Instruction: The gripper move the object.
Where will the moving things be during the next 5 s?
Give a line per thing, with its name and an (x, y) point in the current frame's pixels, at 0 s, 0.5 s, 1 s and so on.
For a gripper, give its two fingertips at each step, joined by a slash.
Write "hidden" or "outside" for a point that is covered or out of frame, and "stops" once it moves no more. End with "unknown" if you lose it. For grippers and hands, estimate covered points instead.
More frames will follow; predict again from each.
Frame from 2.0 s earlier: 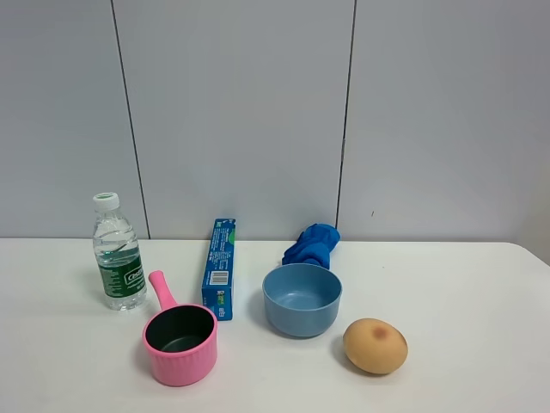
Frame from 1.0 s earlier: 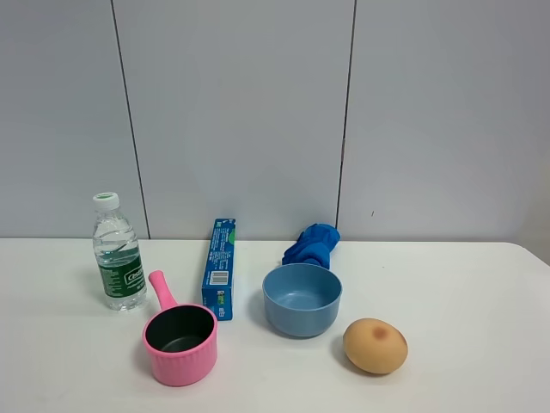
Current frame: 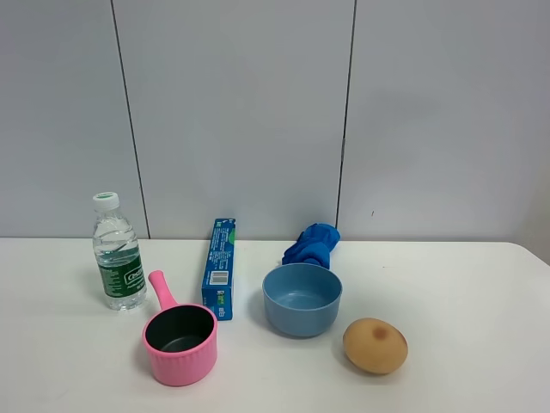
black robot gripper: outside (443, 0)/(496, 14) outside (347, 45)/(412, 49) (270, 119)/(330, 129) (223, 185)/(282, 197) (232, 225)/(295, 230) (235, 251)/(299, 245) (247, 278)/(304, 262) (248, 310)/(303, 292) (245, 321)/(298, 301)

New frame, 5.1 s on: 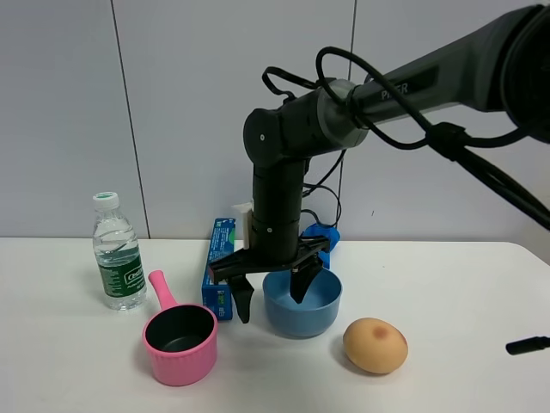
blue bowl: (302, 299) (302, 299) (311, 295) (316, 276) (330, 237) (376, 199) (424, 204) (424, 237) (413, 260) (419, 261) (419, 261)
black robot gripper: (245, 323)/(297, 303) (249, 328)/(291, 307) (278, 314)/(290, 300) (282, 295)/(293, 281) (294, 256)/(305, 242) (336, 215)/(346, 202) (385, 217)/(394, 204) (390, 249)/(400, 237) (379, 271)/(392, 259) (379, 271)/(400, 255) (370, 240)/(418, 231)

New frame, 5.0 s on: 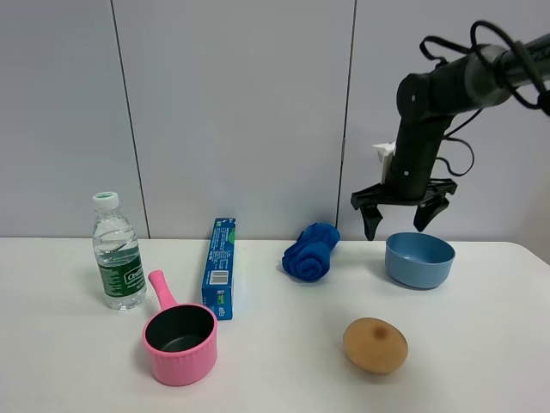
black robot gripper: (370, 240)/(418, 231) (430, 96)/(490, 81) (518, 7)/(548, 0) outside outside outside outside outside outside outside outside

